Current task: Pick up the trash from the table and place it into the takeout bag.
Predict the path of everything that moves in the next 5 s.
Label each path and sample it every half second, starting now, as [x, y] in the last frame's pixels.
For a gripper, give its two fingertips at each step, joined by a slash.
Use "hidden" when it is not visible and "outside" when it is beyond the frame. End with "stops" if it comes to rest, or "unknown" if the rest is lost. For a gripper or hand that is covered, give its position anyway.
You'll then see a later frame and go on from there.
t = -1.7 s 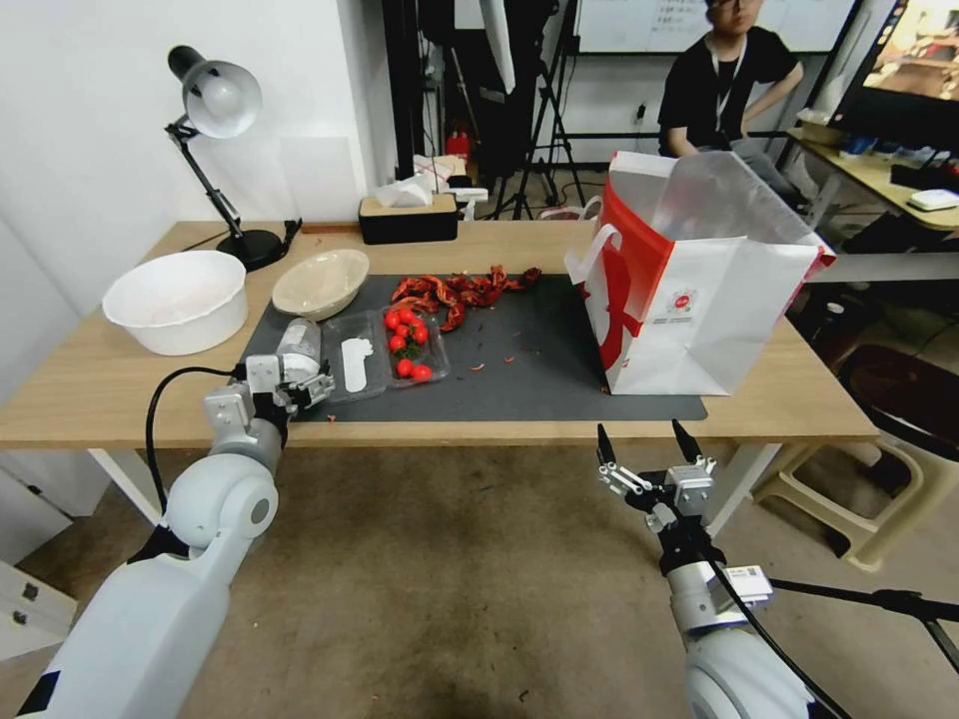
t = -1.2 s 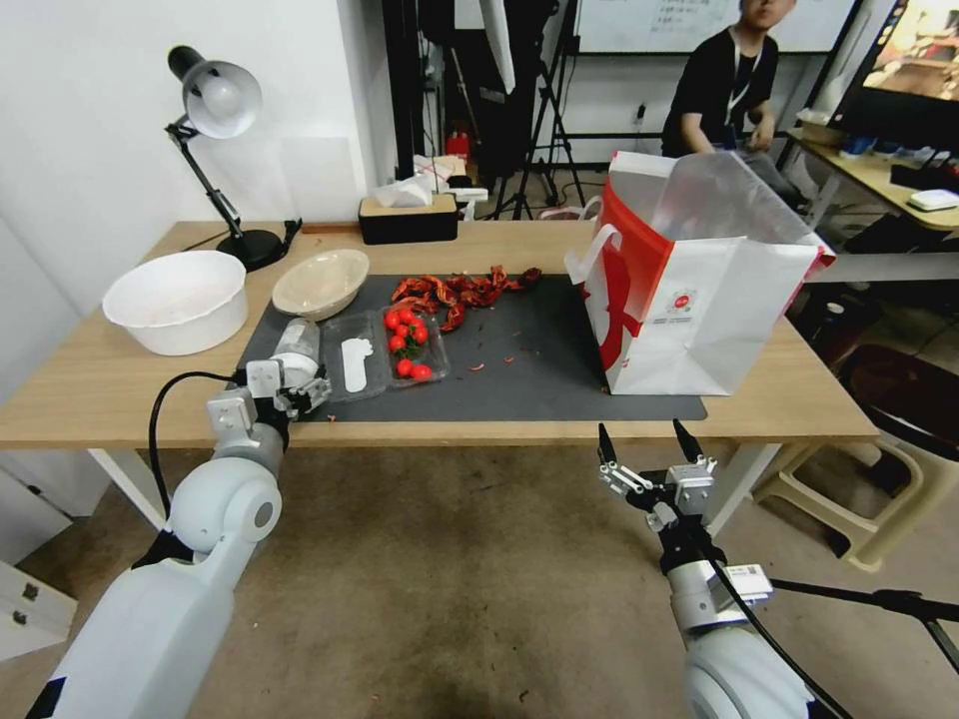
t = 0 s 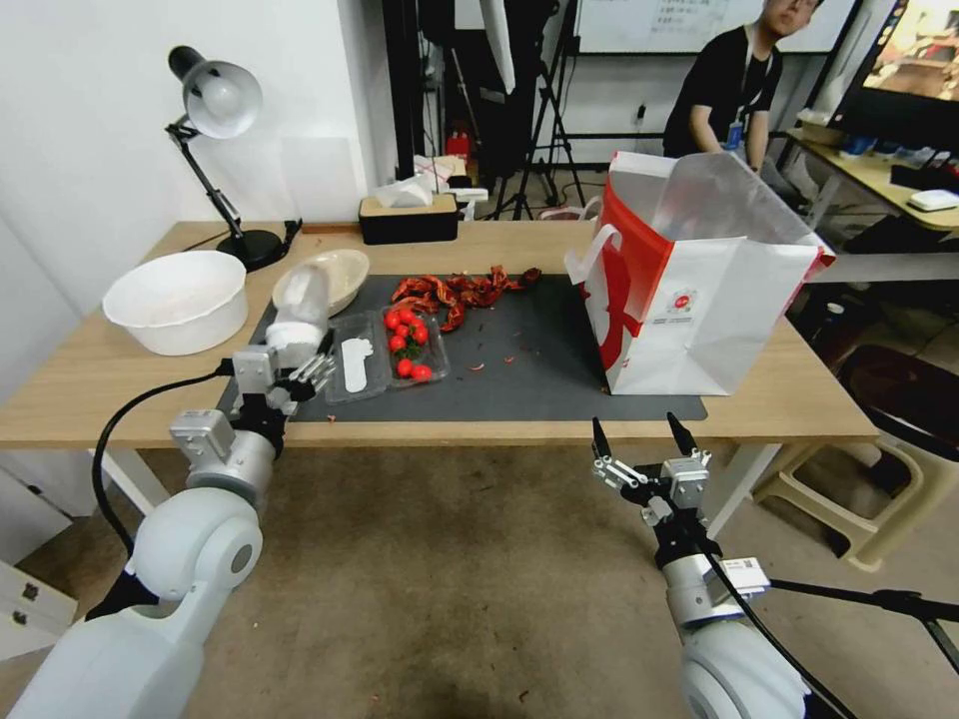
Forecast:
clear plastic bottle: [301, 312] [376, 231] [472, 165] [637, 120] [699, 143] hidden hidden hidden hidden hidden hidden
robot's left gripper: [288, 328]/[338, 328] [353, 247]/[400, 263] [456, 172]/[499, 197] [652, 132]/[696, 166] [663, 144]/[688, 192] [674, 142]/[687, 211] [649, 127]/[680, 197] [494, 159]/[560, 183] [376, 220]/[443, 230] [318, 292]/[387, 294] [286, 357]/[356, 353]
robot's right gripper: [666, 415]/[595, 421] [661, 416]/[590, 422] [664, 416]/[592, 422] [667, 421]/[594, 427] [662, 425]/[590, 432] [663, 422]/[591, 429] [661, 422]/[590, 428] [662, 423]/[590, 429] [659, 426]/[588, 432] [652, 424]/[581, 431] [649, 424]/[579, 431]

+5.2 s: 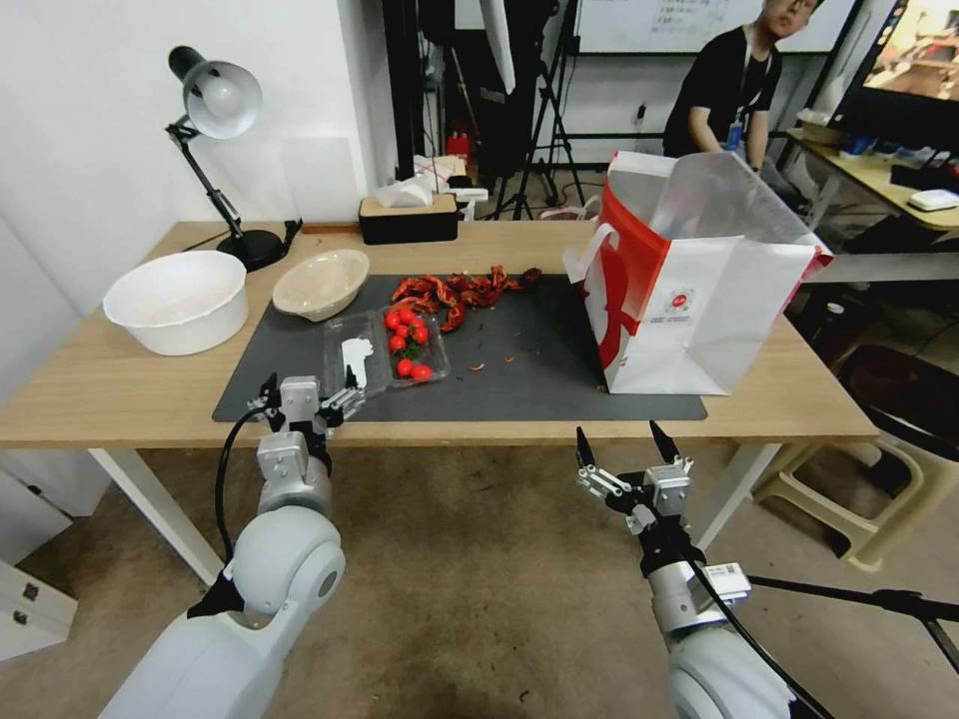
beige paper bowl: [321, 283] [321, 283] [321, 283] [321, 283] [321, 283] [324, 264] [328, 240] [354, 208] [466, 147] [589, 98] [647, 130]
robot's left gripper: [278, 376]/[349, 368] [262, 379]/[335, 370] [259, 353]/[324, 337] [274, 325]/[316, 289] [292, 332]/[324, 290] [292, 324]/[313, 295] [296, 306]/[303, 298] [315, 219]/[323, 214] [439, 169]/[449, 173] [544, 90]/[557, 96] [638, 93]/[646, 107]
robot's right gripper: [649, 423]/[579, 431] [648, 424]/[578, 431] [647, 425]/[577, 432] [653, 425]/[582, 431] [654, 425]/[584, 431] [653, 425]/[582, 432] [652, 424]/[581, 431] [651, 426]/[581, 433] [650, 428]/[579, 436] [657, 435]/[586, 442] [664, 441]/[591, 447]

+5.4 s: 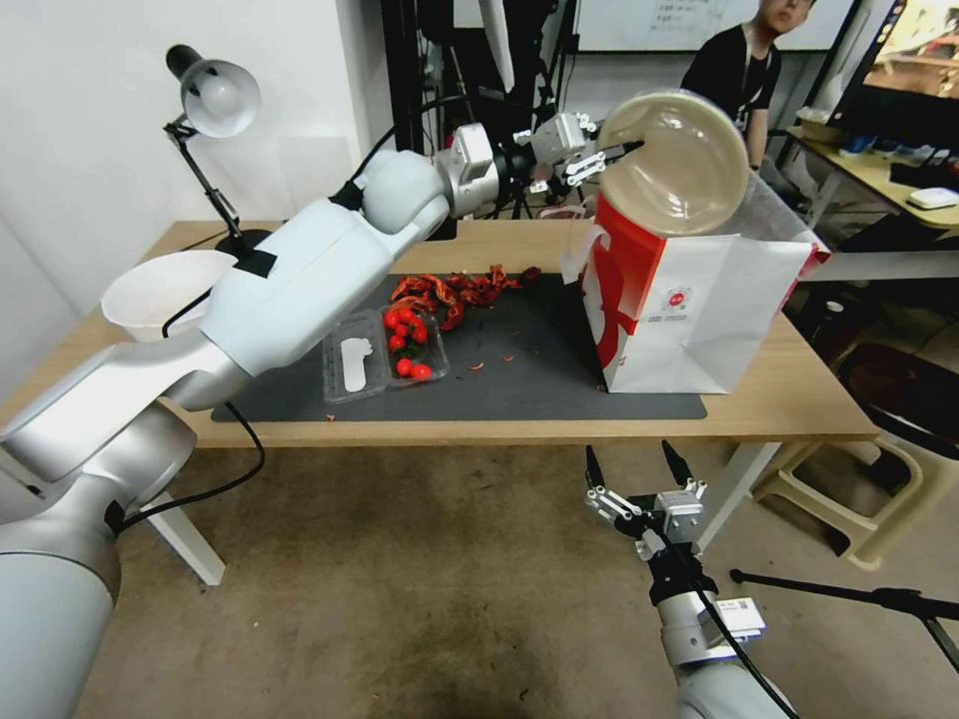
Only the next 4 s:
robot's left gripper: [635, 125]/[640, 139] [617, 101]/[640, 154] [602, 160]/[627, 227] [495, 186]/[523, 240] [357, 235]/[413, 262] [295, 259]/[363, 277] [273, 314]/[343, 325] [232, 375]/[308, 377] [247, 442]/[320, 441]

